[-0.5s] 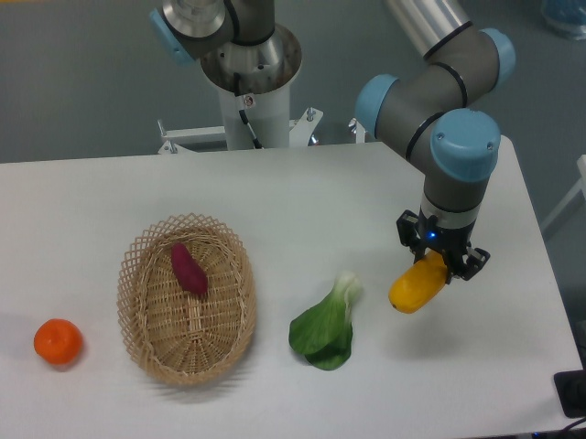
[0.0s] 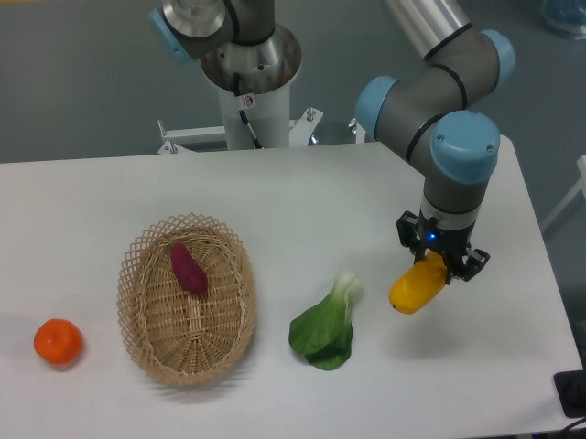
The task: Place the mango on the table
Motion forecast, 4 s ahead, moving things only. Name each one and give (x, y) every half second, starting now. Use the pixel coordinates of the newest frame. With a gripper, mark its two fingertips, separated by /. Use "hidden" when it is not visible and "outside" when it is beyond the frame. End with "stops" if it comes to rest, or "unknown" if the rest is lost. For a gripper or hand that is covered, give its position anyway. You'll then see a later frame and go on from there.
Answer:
yellow mango: (418, 284) (417, 280) (415, 276) (414, 272) (410, 270) (406, 268) (397, 268) stops
gripper: (442, 276)/(427, 267) (439, 277)/(423, 268) (437, 272)/(420, 262) (436, 263)/(420, 254) (437, 263)/(420, 254) (429, 262)/(408, 251) (419, 262)/(398, 249) (437, 270)/(394, 248) (454, 272)/(406, 251)

